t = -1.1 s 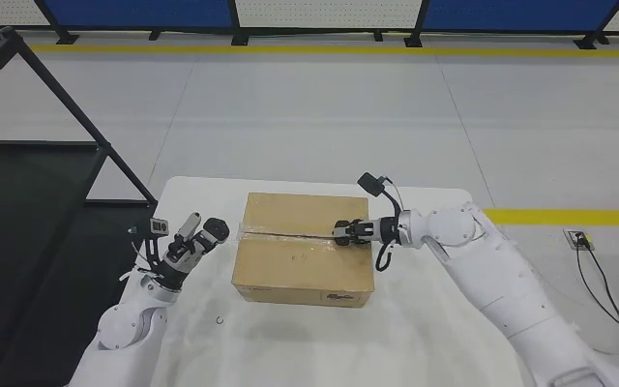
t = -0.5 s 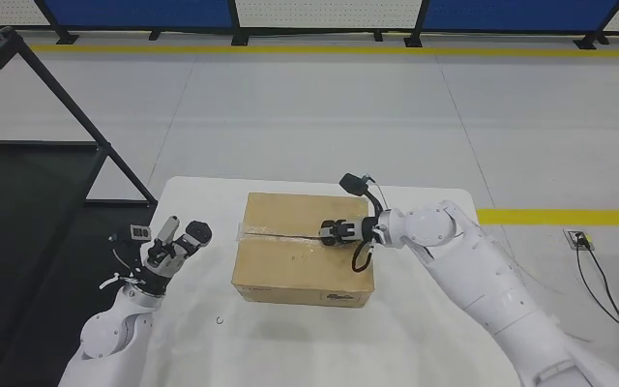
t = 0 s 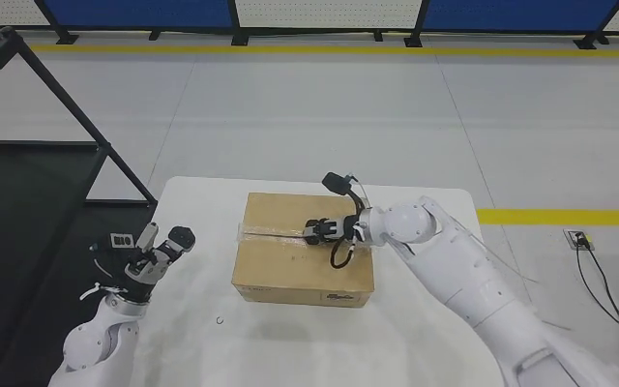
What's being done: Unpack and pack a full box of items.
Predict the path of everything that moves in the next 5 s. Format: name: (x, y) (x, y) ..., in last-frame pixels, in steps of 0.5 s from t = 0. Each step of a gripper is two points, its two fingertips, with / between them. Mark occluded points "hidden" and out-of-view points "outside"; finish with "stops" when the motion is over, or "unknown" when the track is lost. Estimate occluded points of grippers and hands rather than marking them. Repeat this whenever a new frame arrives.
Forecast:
robot's left gripper: (189, 230)/(149, 225) (175, 237)/(130, 233) (168, 244)/(122, 241) (158, 247)/(110, 245) (160, 247)/(113, 244) (176, 244)/(133, 240) (182, 244)/(141, 240) (192, 244)/(154, 239) (198, 243)/(162, 237) (205, 242)/(171, 237) (205, 243)/(172, 237)
robot's right gripper: (302, 231)/(303, 231) (283, 230)/(283, 230) (266, 232)/(266, 232) (250, 234)/(251, 234) (246, 233)/(247, 233) (263, 234)/(263, 235) (286, 232)/(286, 232) (306, 232)/(306, 232) (331, 233)/(331, 233) (366, 241)/(367, 242) (371, 237)/(371, 237)

